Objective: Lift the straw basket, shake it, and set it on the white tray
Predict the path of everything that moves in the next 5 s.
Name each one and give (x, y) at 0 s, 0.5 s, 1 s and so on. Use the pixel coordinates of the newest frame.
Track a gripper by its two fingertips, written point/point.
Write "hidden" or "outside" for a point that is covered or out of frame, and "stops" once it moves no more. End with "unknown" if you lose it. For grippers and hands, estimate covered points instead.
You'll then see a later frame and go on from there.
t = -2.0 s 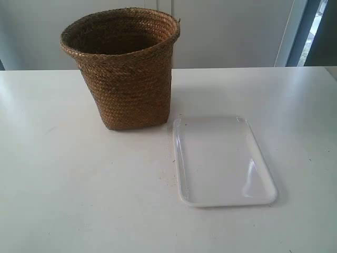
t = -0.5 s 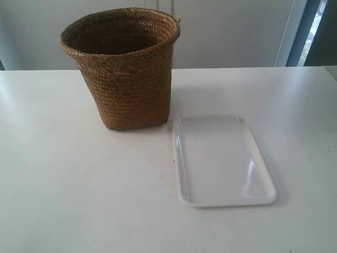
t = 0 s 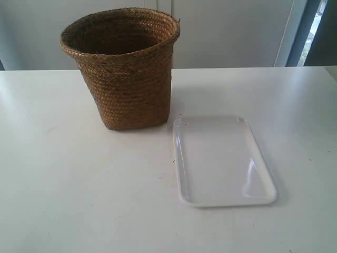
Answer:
robot's left gripper: outside outside outside outside outside (22, 8)/(23, 8) (49, 21)/(62, 12) (57, 42)/(78, 26) (55, 41)/(77, 26) (68, 57)/(87, 40) (87, 51)/(92, 46)
robot's right gripper: outside outside outside outside outside (245, 18)/(245, 18) (193, 14)/(204, 20) (174, 11)/(199, 21) (160, 26)/(186, 34) (160, 36)/(184, 45) (163, 45)/(168, 48)

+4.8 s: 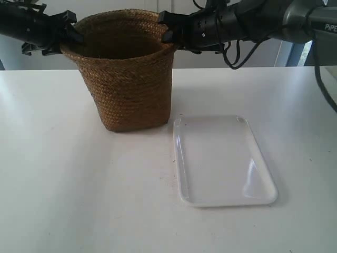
brown straw basket: (124, 69) (126, 62) (125, 55) (126, 54) (131, 75) (130, 78) (124, 66) (108, 89) (119, 85) (118, 91) (124, 76)
red cylinder blocks: hidden hidden hidden (144, 91) (148, 121) (150, 118) (151, 103) (129, 133) (141, 106) (147, 128) (142, 112)
robot's left gripper: (77, 53)/(90, 42) (84, 42)/(90, 38) (82, 27)/(89, 24) (61, 31)/(70, 30) (64, 50)/(74, 51) (46, 66)/(56, 65) (55, 72)/(64, 71) (49, 50)/(58, 52) (41, 41)/(52, 42) (77, 70)/(87, 73) (54, 39)/(64, 41)
robot's right gripper: (163, 43)/(174, 49) (167, 35)/(172, 37) (180, 19)/(186, 21) (199, 52)/(205, 52) (212, 91)/(219, 91) (218, 96)/(225, 96) (206, 103)/(213, 102) (184, 85)/(190, 84) (195, 70)/(201, 69) (188, 101)/(193, 100) (203, 67)/(209, 66)

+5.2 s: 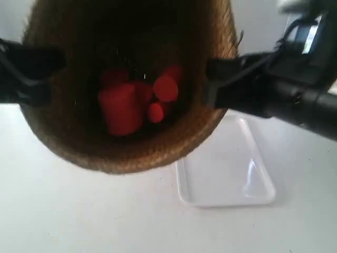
brown straw basket: (128, 69) (124, 87) (132, 38) (124, 65) (116, 52) (118, 24) (120, 26) (121, 32) (117, 56) (111, 71) (125, 50)
red cylinder blocks: (140, 100) (150, 111) (151, 83) (141, 95) (136, 94) (133, 70) (145, 63) (154, 63) (152, 87) (141, 116) (147, 94)
robot's left gripper: (55, 50)/(65, 52) (62, 55)/(71, 56) (42, 30)/(52, 31) (42, 37)/(52, 39) (46, 30)/(56, 31) (48, 47)/(58, 50) (16, 3)/(26, 3) (59, 41)/(68, 43) (47, 18)/(57, 21) (44, 36)/(54, 39) (44, 36)/(54, 38)
robot's right gripper: (205, 70)/(211, 69) (198, 84)/(203, 83) (219, 49)/(225, 48) (201, 48)/(208, 46) (198, 49)/(204, 47) (192, 61)/(198, 59) (214, 11)/(220, 10) (175, 58)/(181, 57) (175, 31)/(181, 29) (183, 52)/(189, 49) (206, 54)/(212, 52)

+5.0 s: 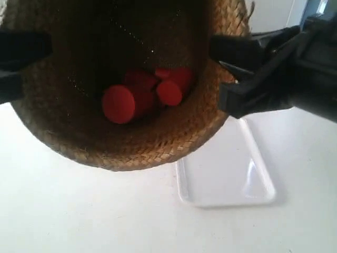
brown straw basket: (125, 50) (123, 82) (124, 67) (125, 58) (124, 66) (123, 50) (120, 64) (115, 57) (119, 42) (126, 57) (147, 69)
red cylinder blocks: (147, 94) (150, 117) (147, 105) (145, 96) (144, 97) (149, 91) (146, 100) (150, 95) (151, 84) (153, 101) (149, 112)
robot's left gripper: (44, 36)/(54, 38) (53, 55)/(63, 57) (39, 16)/(49, 17) (59, 43)/(70, 46) (45, 38)/(56, 40) (51, 31)/(61, 31) (59, 62)/(69, 65) (57, 40)/(67, 43) (60, 57)/(70, 59) (51, 41)/(61, 43) (81, 64)/(91, 63)
robot's right gripper: (206, 54)/(212, 52) (196, 70)/(201, 68) (205, 33)/(211, 31) (191, 64)/(197, 62) (196, 52)/(201, 50) (197, 51)/(203, 49) (188, 71)/(194, 68) (185, 49)/(191, 47) (182, 69)/(188, 67) (195, 62)/(201, 59) (235, 76)/(240, 76)

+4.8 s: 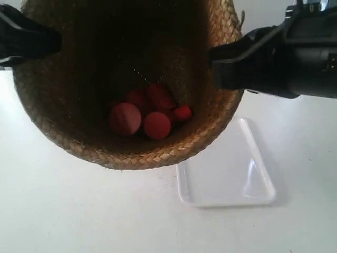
brown straw basket: (128, 63) (175, 76) (222, 90) (232, 100) (234, 108) (234, 111) (232, 111) (230, 111) stops
robot's left gripper: (52, 34)/(62, 34) (101, 48)/(111, 46) (150, 69)/(159, 66) (161, 84)/(171, 82) (164, 86)/(174, 84) (166, 92)/(175, 90) (163, 90)/(172, 89) (147, 88)/(183, 84) (94, 16)/(130, 16) (70, 1)/(73, 1) (69, 26)/(71, 26)
robot's right gripper: (210, 60)/(216, 59) (271, 60)/(277, 60) (301, 73)/(307, 72) (302, 96)/(308, 95) (303, 97)/(308, 96) (303, 98)/(312, 96) (298, 103)/(315, 99) (284, 103)/(323, 94) outside outside outside

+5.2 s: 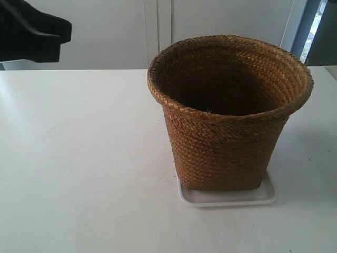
robot's left gripper: (63, 21)/(66, 22) (19, 18)/(21, 18) (20, 33)/(22, 33) (12, 40)/(15, 41) outside outside outside outside stops

